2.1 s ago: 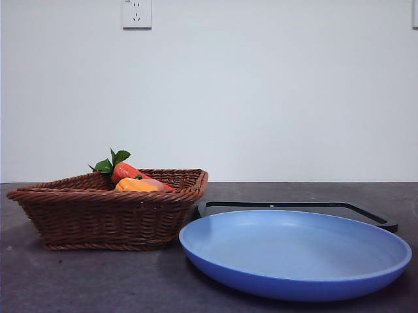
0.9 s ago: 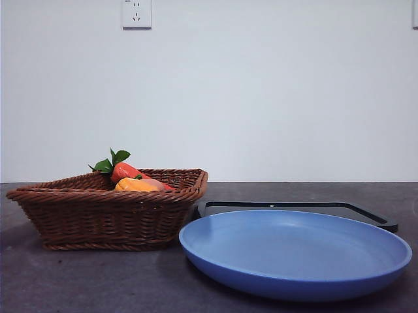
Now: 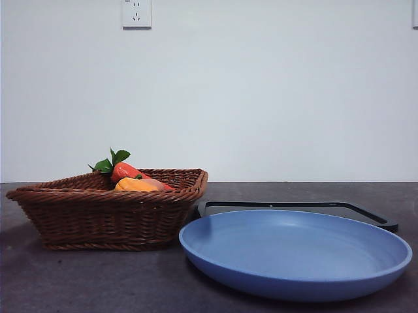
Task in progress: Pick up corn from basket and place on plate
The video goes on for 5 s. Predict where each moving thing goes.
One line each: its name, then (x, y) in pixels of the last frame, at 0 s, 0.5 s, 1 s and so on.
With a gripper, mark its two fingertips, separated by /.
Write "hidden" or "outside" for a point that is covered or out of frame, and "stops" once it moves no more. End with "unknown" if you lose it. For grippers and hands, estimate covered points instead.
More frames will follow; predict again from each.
blue plate: (295, 254) (295, 254) (296, 255) (300, 256) (353, 181) (366, 124) (366, 124) (342, 141) (305, 169) (300, 176) (298, 173)
orange corn cob: (135, 193) (135, 193) (135, 193) (135, 193) (135, 193) (135, 193) (135, 193) (175, 168) (239, 128) (261, 155) (273, 157)
left gripper: outside outside outside outside (46, 119)/(88, 83) (108, 179)/(151, 162) (119, 197)/(157, 189) (160, 175)/(197, 169) (222, 136)/(264, 126) (239, 165)/(291, 156) (246, 145)/(295, 127)
right gripper: outside (374, 131)/(409, 154) (351, 213)/(380, 228) (362, 246)/(372, 251) (415, 149)/(417, 156) outside outside outside (366, 168)/(373, 173) (366, 168)/(373, 173) (364, 165)/(371, 171)

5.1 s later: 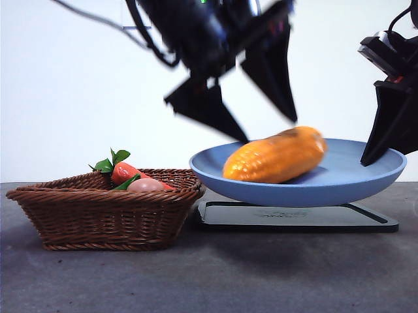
blue plate: (298, 172) (308, 174) (293, 183) (289, 203) stops
orange corn cob: (275, 156) (317, 168) (295, 178) (289, 197) stops
left gripper: (247, 142)/(295, 122) (245, 61)/(291, 24) outside outside outside outside outside outside outside outside outside
right gripper: (364, 164)/(370, 170) (373, 162)/(380, 169) (345, 179)/(351, 183) (345, 189)/(354, 193) (364, 134)/(386, 145) outside outside outside outside outside outside

